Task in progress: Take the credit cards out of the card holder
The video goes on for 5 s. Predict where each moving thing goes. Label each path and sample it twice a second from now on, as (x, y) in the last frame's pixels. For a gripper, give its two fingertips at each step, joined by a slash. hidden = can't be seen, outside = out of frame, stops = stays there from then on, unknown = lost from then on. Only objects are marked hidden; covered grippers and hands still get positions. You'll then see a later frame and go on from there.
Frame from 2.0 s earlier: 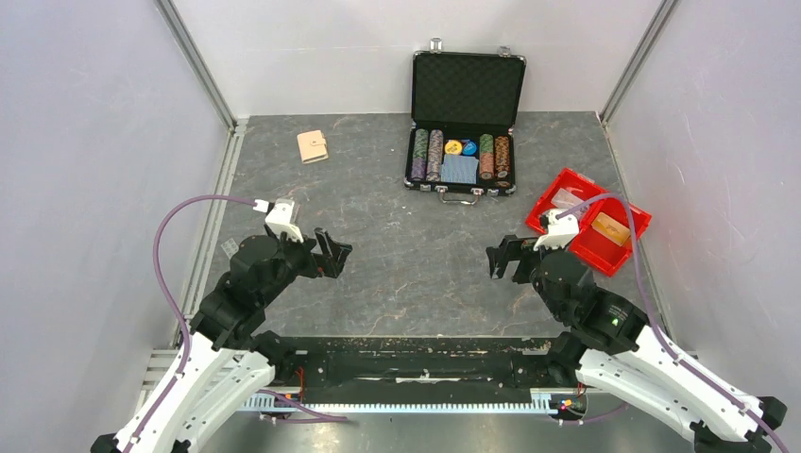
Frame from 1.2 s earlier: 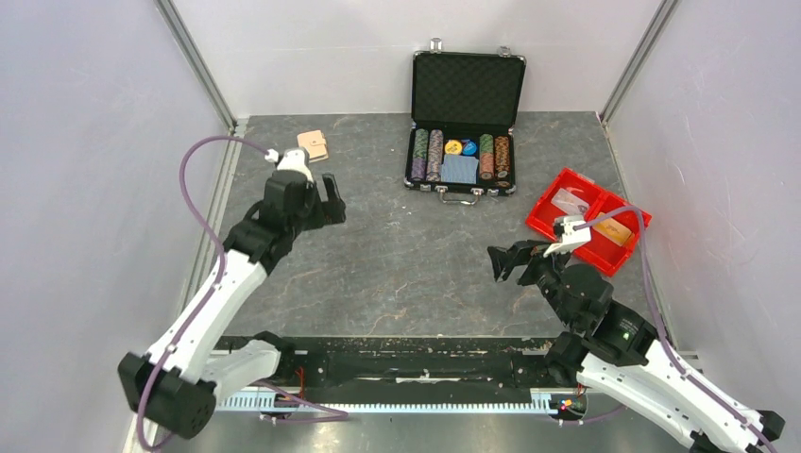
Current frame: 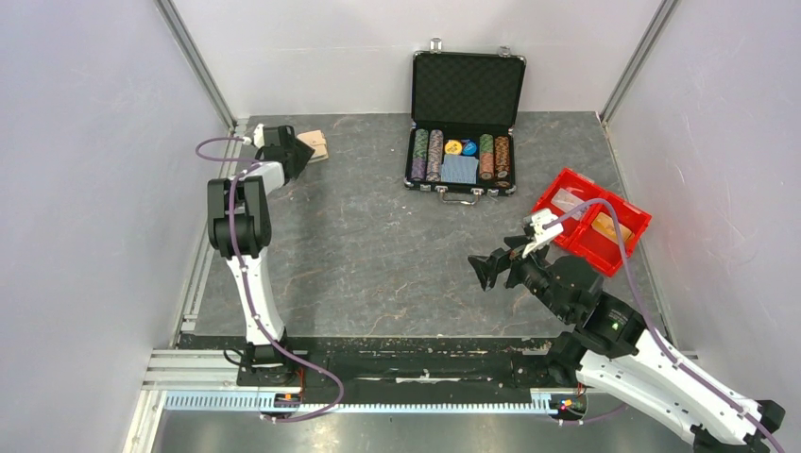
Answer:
beige card holder: (313, 146) (314, 144) (328, 169) (347, 208) (386, 263) (402, 291) (404, 298) (404, 298) (404, 298) hidden (418, 294)
robot's left gripper: (303, 166)/(312, 152) (305, 160)/(308, 154) (310, 165)/(310, 165) (334, 222)/(334, 222) (377, 267)/(377, 267) (372, 302)/(384, 297) (328, 245)/(354, 245) (294, 258)/(323, 260) (291, 258)/(321, 259) (292, 258)/(323, 259) (297, 258)/(329, 259)
robot's right gripper: (469, 255)/(501, 239) (469, 254)/(502, 238) (472, 253)/(504, 239) (478, 258)/(509, 246) (480, 266)/(510, 260) (461, 279)/(481, 277) (427, 294)/(443, 293) (399, 294)/(413, 295) (401, 297)/(415, 298) (417, 294)/(417, 294) (420, 289)/(425, 288)

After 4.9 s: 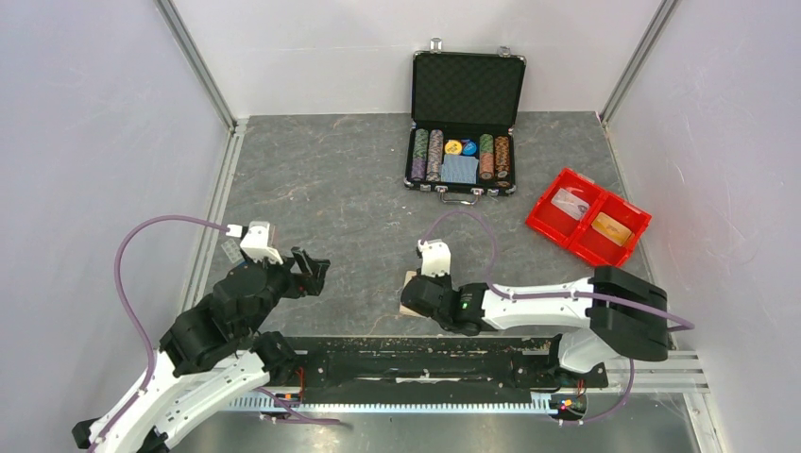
robot's left gripper: (296, 258)/(328, 259) (297, 258)/(329, 260) (297, 258)/(329, 259) (298, 258)/(330, 260) (319, 264)/(350, 268) (358, 286)/(386, 292) (381, 288)/(406, 293) (388, 292)/(411, 297) (390, 291)/(413, 295) (391, 293)/(411, 297) (399, 297)/(399, 297)
robot's right gripper: (423, 291)/(424, 291) (410, 283)/(420, 281) (418, 289)/(430, 287) (425, 287)/(425, 287) (429, 291)/(429, 291) (426, 285)/(426, 285) (429, 283)/(429, 283) (429, 281)/(429, 281) (429, 281)/(429, 281) (430, 279)/(430, 279) (448, 278)/(450, 277)

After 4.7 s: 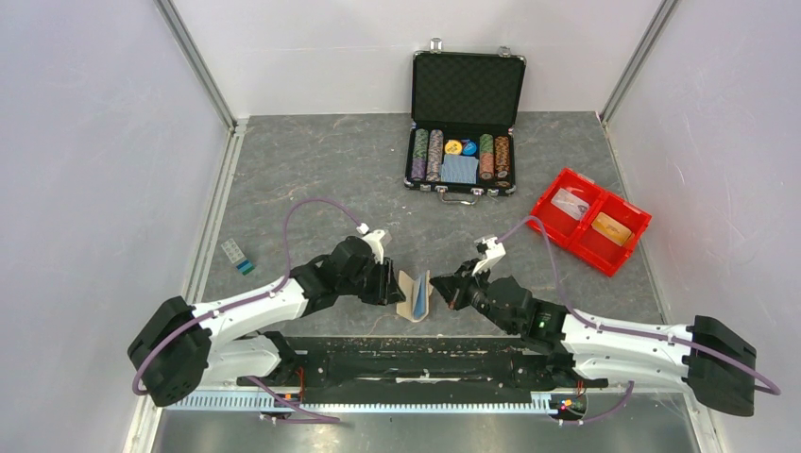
robot's left gripper: (396, 296)/(404, 297) (397, 300)/(397, 300) (393, 305)/(393, 305) (392, 307)/(392, 307) (391, 307)/(391, 307) (391, 308)/(391, 308) (391, 308)/(391, 308) (392, 308)/(392, 308) (392, 308)/(392, 308) (389, 303)/(395, 303) (382, 308)/(397, 307)
robot's right gripper: (432, 278)/(432, 278) (458, 277)/(466, 277) (439, 291)/(454, 289) (438, 303)/(448, 303) (432, 307)/(441, 307) (424, 305)/(429, 304) (416, 308)/(423, 307) (411, 309)/(421, 307) (408, 307)/(415, 305) (413, 307)/(419, 305) (414, 305)/(421, 303)

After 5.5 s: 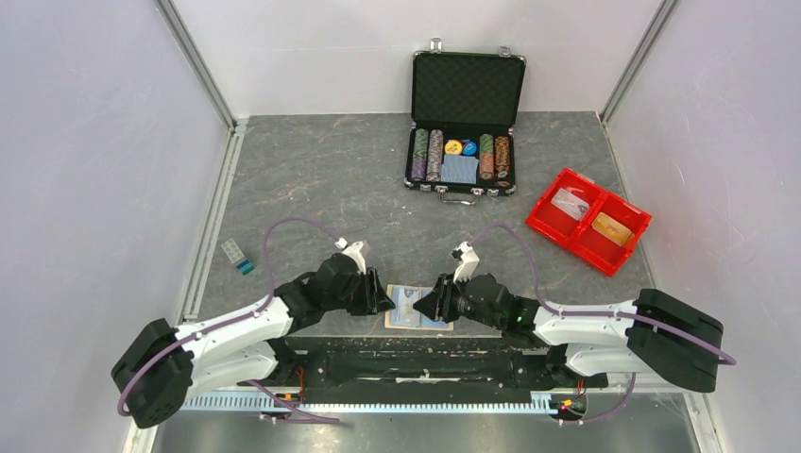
silver credit card: (404, 307) (406, 307) (407, 307) (407, 307) (407, 307) (410, 307) (424, 302) (427, 295) (423, 295) (419, 295) (419, 309)
robot's left gripper: (383, 305)/(393, 305) (398, 300)/(398, 300) (392, 311)/(392, 311) (392, 312)/(392, 312) (392, 311)/(392, 311) (392, 311)/(392, 311) (389, 312)/(391, 311) (391, 299)/(407, 300) (409, 294)/(420, 295) (416, 294)/(416, 294) (413, 309)/(413, 309)
robot's right gripper: (414, 304)/(420, 303) (418, 306)/(424, 304) (419, 309)/(425, 308) (414, 308)/(420, 307) (413, 309)/(418, 309) (421, 309)/(421, 309) (435, 302)/(435, 302) (436, 298)/(436, 298) (431, 298)/(431, 298) (430, 301)/(430, 300) (432, 292)/(437, 282)

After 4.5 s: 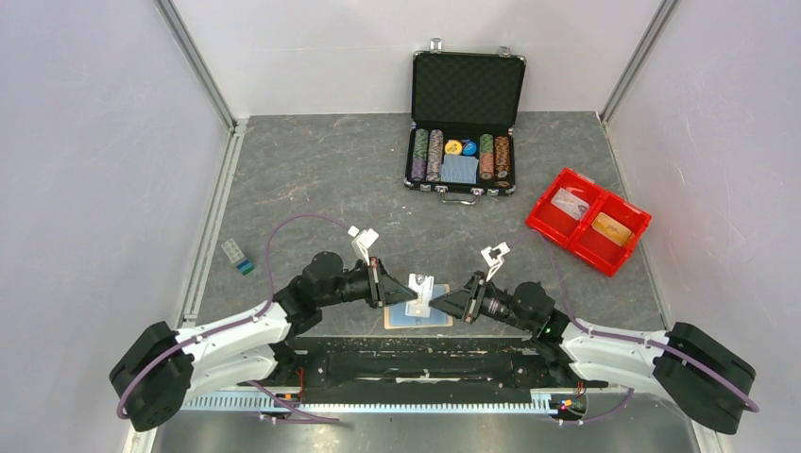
silver credit card: (419, 295) (419, 310) (419, 323) (419, 320) (440, 285) (510, 234) (566, 210) (575, 204) stops
robot's left gripper: (417, 294)/(417, 294) (414, 311)/(414, 311) (417, 320)/(417, 320) (417, 322)/(417, 322) (404, 297)/(421, 307) (363, 274)/(390, 288) (352, 270)/(381, 284) stops
robot's right gripper: (430, 302)/(431, 301) (431, 293)/(435, 283) (426, 308)/(427, 301) (425, 308)/(425, 308) (442, 272)/(442, 272) (523, 217)/(523, 217) (588, 209)/(588, 209) (590, 205)/(590, 205) (590, 198)/(590, 198) (588, 188)/(588, 188) (588, 189)/(588, 189)

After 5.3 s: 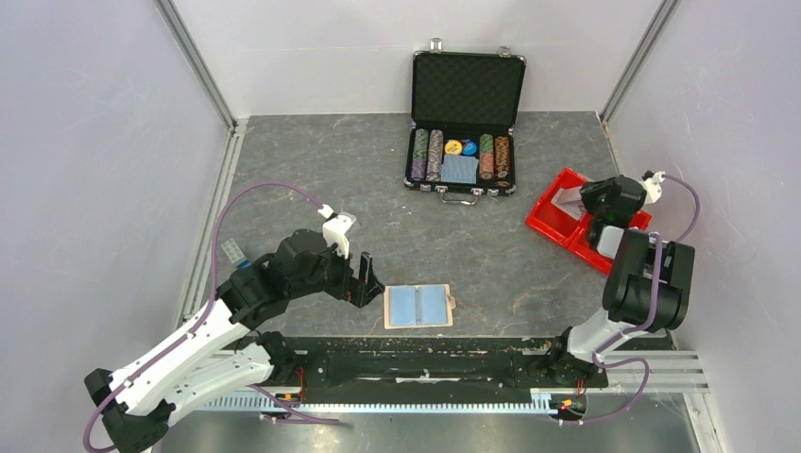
robot's left gripper: (354, 272)/(383, 286) (354, 272)/(383, 286) (353, 271)/(382, 285) (365, 279)/(379, 285) (401, 299)/(401, 299) (399, 310)/(399, 310) stops
robot's right gripper: (589, 184)/(591, 188) (600, 162)/(605, 169) (536, 183)/(543, 188) (468, 271)/(474, 270) (438, 303)/(445, 300) (430, 309)/(444, 305) (435, 307)/(448, 305) (432, 308)/(444, 306) (431, 307)/(438, 306) (423, 308)/(431, 306) (419, 305)/(425, 303)

